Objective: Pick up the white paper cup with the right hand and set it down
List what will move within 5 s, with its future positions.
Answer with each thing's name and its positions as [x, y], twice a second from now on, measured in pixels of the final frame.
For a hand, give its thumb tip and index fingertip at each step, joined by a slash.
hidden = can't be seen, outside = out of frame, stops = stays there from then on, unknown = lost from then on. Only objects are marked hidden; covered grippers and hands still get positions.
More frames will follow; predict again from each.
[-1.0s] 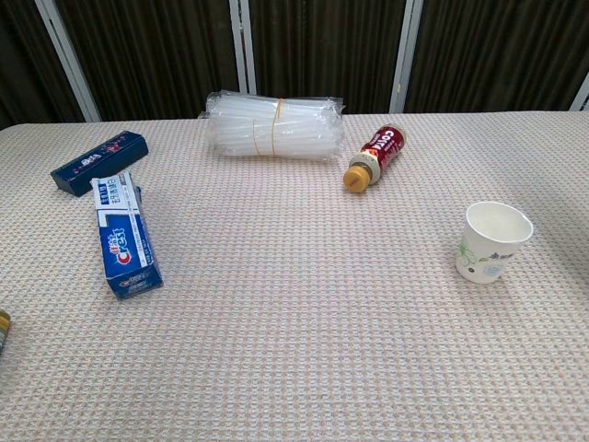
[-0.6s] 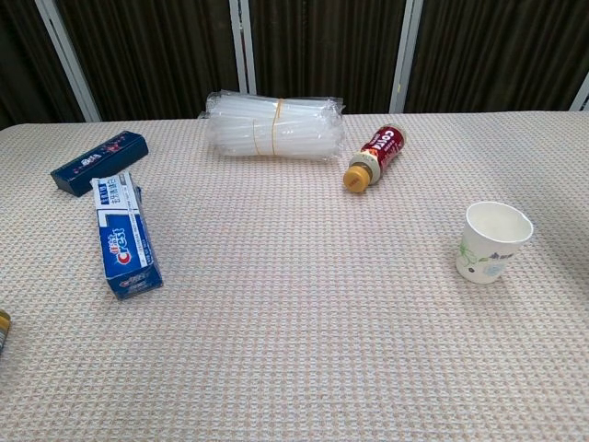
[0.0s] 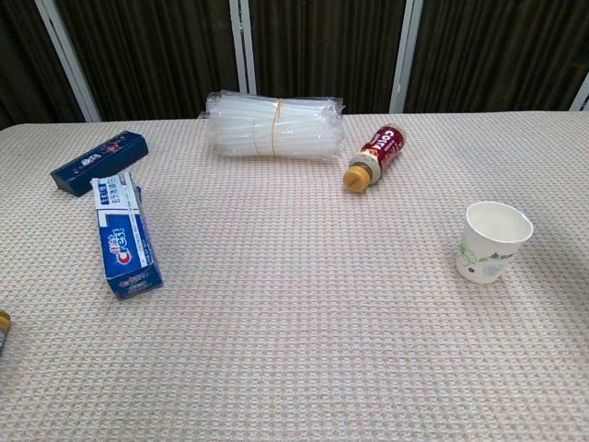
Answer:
white paper cup: [491, 242] [491, 242] [491, 242] [491, 242] [484, 236] [453, 232] [463, 227] [477, 226] [477, 226] [476, 226] [459, 202]
right robot hand: outside [559, 239]/[503, 148] [530, 260]/[481, 180] [515, 265]/[480, 201] [497, 253]/[474, 199] [462, 245]/[454, 196] [471, 238]/[464, 186] [491, 235]/[479, 159] [474, 250]/[456, 190] [463, 251]/[455, 208] [440, 217]/[444, 179]

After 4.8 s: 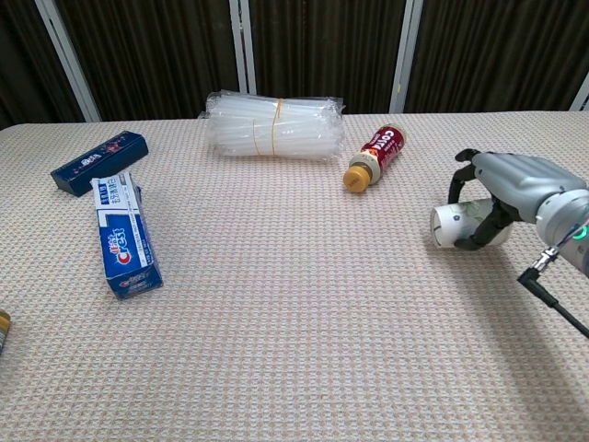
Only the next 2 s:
white paper cup: [472, 224] [440, 176] [420, 214] [424, 222] [435, 225]
right robot hand: [456, 244]/[452, 205] [418, 184]/[431, 147] [399, 217]/[415, 185] [409, 222]/[430, 190] [427, 228]/[456, 169]

